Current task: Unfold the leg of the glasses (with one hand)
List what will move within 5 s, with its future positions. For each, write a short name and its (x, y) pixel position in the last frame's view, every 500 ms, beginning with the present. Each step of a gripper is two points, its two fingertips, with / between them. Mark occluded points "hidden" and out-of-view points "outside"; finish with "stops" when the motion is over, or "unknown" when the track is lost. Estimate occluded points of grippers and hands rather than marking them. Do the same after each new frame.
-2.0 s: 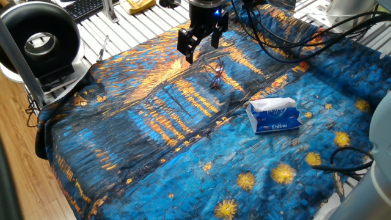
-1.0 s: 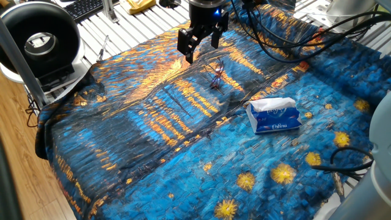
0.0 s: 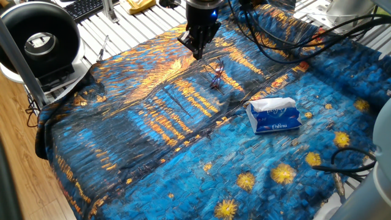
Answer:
gripper: (197, 57)/(197, 57) (193, 58)/(194, 58) (187, 61)/(187, 61) (191, 69)/(191, 69) (192, 75)/(192, 75) (191, 75)/(191, 75) (192, 73)/(193, 73) (203, 75)/(203, 75) (208, 75)/(208, 75) stops

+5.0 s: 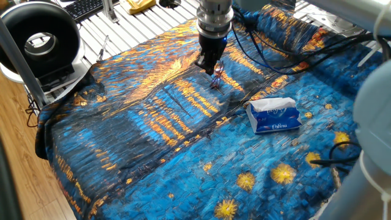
gripper: (209, 73)/(209, 73) (212, 73)/(212, 72) (212, 73)/(212, 72) (211, 75)/(211, 75) (210, 77)/(210, 77) (212, 76)/(212, 76) (215, 74)/(217, 71) (218, 73)/(219, 65) (216, 70)/(216, 64) (216, 71)/(216, 71) (217, 71)/(217, 70)

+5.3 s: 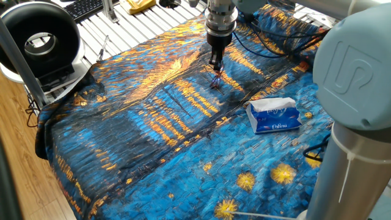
gripper: (216, 71)/(217, 69) (218, 68)/(219, 61) (218, 65)/(217, 54) (222, 65)/(218, 51) (223, 63)/(213, 49) (222, 65)/(212, 51) (223, 67)/(212, 54) (223, 69)/(213, 57) (224, 71)/(215, 60) (225, 71)/(219, 64) (226, 70)/(222, 64)

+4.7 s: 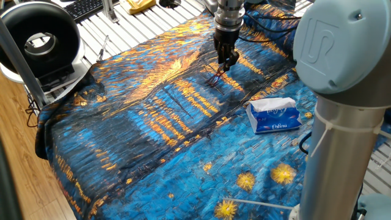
dark red-framed glasses: (216, 74) (216, 71) (217, 68) (219, 65) (224, 62) (223, 61) (219, 61) (213, 61) (208, 59) (208, 55) (212, 52)
gripper: (225, 71)/(220, 64) (226, 70)/(222, 64) (224, 65)/(224, 65) (226, 62)/(226, 62) (232, 57)/(232, 57) (234, 55)/(234, 55) (230, 56)/(230, 56) (223, 57)/(223, 57) (216, 57)/(216, 57) (221, 50)/(222, 50) (228, 45)/(228, 45)

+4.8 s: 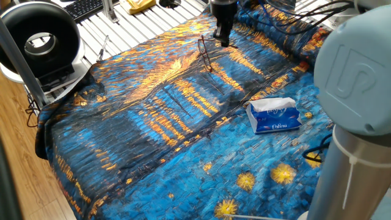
dark red-framed glasses: (208, 53) (216, 52) (221, 56) (223, 63) (221, 66) (219, 67) (215, 69) (209, 70) stops
gripper: (225, 46)/(225, 46) (234, 44)/(234, 44) (238, 48)/(238, 47) (239, 52)/(239, 52) (238, 54)/(238, 54) (235, 55)/(235, 54) (230, 54)/(231, 53) (221, 56)/(224, 49) (216, 56)/(218, 49) (207, 55)/(211, 48) (209, 54)/(214, 47)

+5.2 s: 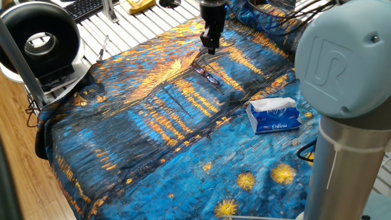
gripper: (211, 54)/(215, 48) (214, 53)/(216, 51) (212, 52)/(212, 52) (211, 47)/(211, 46) (209, 42)/(210, 42) (206, 44)/(207, 43) (202, 49)/(204, 47) (203, 52)/(207, 47) (202, 54)/(207, 50) (201, 57)/(206, 53) (201, 58)/(206, 53)

